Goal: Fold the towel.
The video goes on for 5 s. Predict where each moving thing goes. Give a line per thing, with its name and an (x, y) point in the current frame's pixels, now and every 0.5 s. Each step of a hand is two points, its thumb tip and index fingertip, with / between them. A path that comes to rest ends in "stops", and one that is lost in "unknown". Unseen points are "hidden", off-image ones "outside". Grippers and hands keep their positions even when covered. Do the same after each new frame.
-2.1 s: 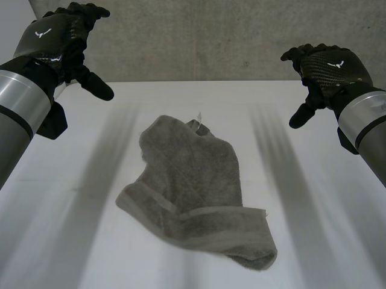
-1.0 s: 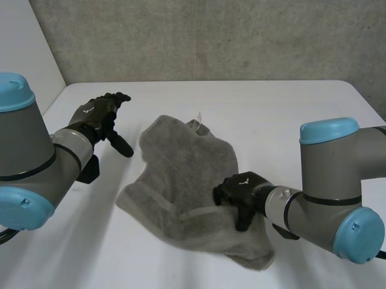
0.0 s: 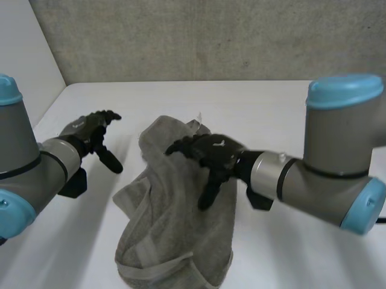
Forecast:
gray towel: (181, 210) (183, 211) (185, 212) (186, 213) (186, 213) (187, 210) (200, 172) (209, 147) (200, 184) stops
left robot hand: (119, 170)/(119, 117) (164, 187)/(168, 152) (209, 205)/(217, 186) (208, 218)/(219, 194) (137, 223)/(148, 163) (142, 214)/(152, 181) (136, 162)/(144, 149) (118, 149)/(128, 119) (116, 192)/(127, 135) (117, 214)/(131, 154) (118, 221)/(135, 161)
right robot hand: (202, 207)/(166, 153) (236, 189)/(206, 138) (270, 171)/(245, 122) (273, 163)/(244, 120) (229, 168)/(183, 135) (223, 168)/(199, 155) (254, 130)/(240, 113) (290, 144)/(268, 112) (270, 187)/(233, 147) (232, 204)/(197, 187) (257, 187)/(230, 172)

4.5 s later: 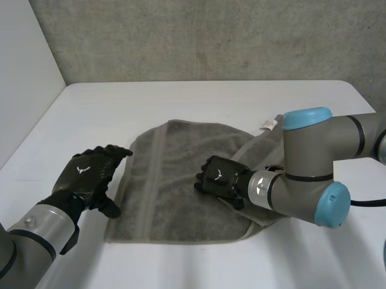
gray towel: (200, 184) (202, 182) (204, 180) (206, 179) (211, 175) (220, 167) (238, 151) (231, 168) (215, 154) (207, 146) (208, 147)
left robot hand: (117, 214)/(131, 154) (118, 221)/(135, 161) (120, 228)/(139, 169) (121, 235)/(142, 177) (127, 232)/(143, 199) (125, 211)/(136, 198) (102, 141)/(113, 127) (113, 155)/(124, 147) (105, 169)/(115, 162) (94, 167)/(104, 158) (85, 142)/(94, 133)
right robot hand: (232, 204)/(197, 187) (257, 187)/(230, 172) (281, 169)/(262, 157) (305, 152)/(294, 143) (315, 154)/(304, 144) (331, 150)/(320, 140) (361, 133)/(347, 123) (340, 154)/(327, 147) (315, 173)/(303, 165) (302, 189)/(286, 170) (301, 200)/(283, 169)

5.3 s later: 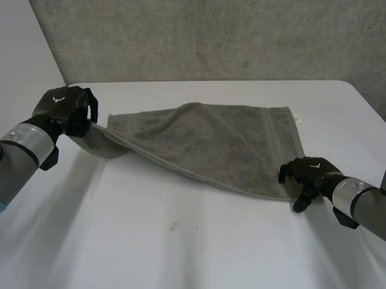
gray towel: (206, 146) (205, 144) (203, 143) (209, 153) (220, 169) (220, 158) (220, 155) (221, 156) (221, 158) (220, 160) (220, 163)
left robot hand: (85, 130)/(94, 122) (84, 131)/(93, 122) (85, 132)/(93, 124) (86, 151)/(95, 142) (87, 182)/(99, 172) (108, 140)/(116, 133) (113, 149)/(123, 121) (114, 174)/(126, 120) (112, 175)/(124, 121) (111, 176)/(122, 122) (109, 178)/(119, 122)
right robot hand: (297, 208)/(282, 181) (300, 195)/(289, 175) (303, 186)/(294, 174) (322, 183)/(313, 175) (351, 182)/(340, 176) (327, 138)/(318, 131) (324, 148)/(313, 132) (329, 175)/(314, 149) (279, 168)/(266, 147) (228, 161)/(217, 144) (177, 154)/(168, 142)

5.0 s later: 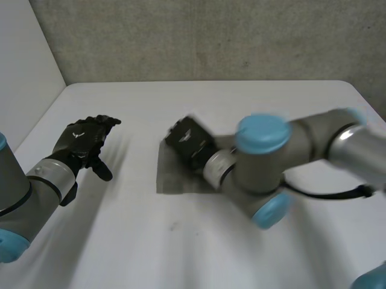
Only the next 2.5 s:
gray towel: (220, 163) (210, 162) (200, 162) (192, 162) (191, 162) (189, 163)
left robot hand: (109, 178)/(119, 122) (110, 174)/(121, 117) (111, 170)/(122, 112) (116, 170)/(126, 112) (138, 181)/(143, 129) (159, 193)/(160, 147)
right robot hand: (177, 154)/(168, 142) (176, 155)/(167, 143) (174, 155)/(165, 143) (176, 159)/(167, 143) (193, 174)/(180, 143) (210, 188)/(194, 143)

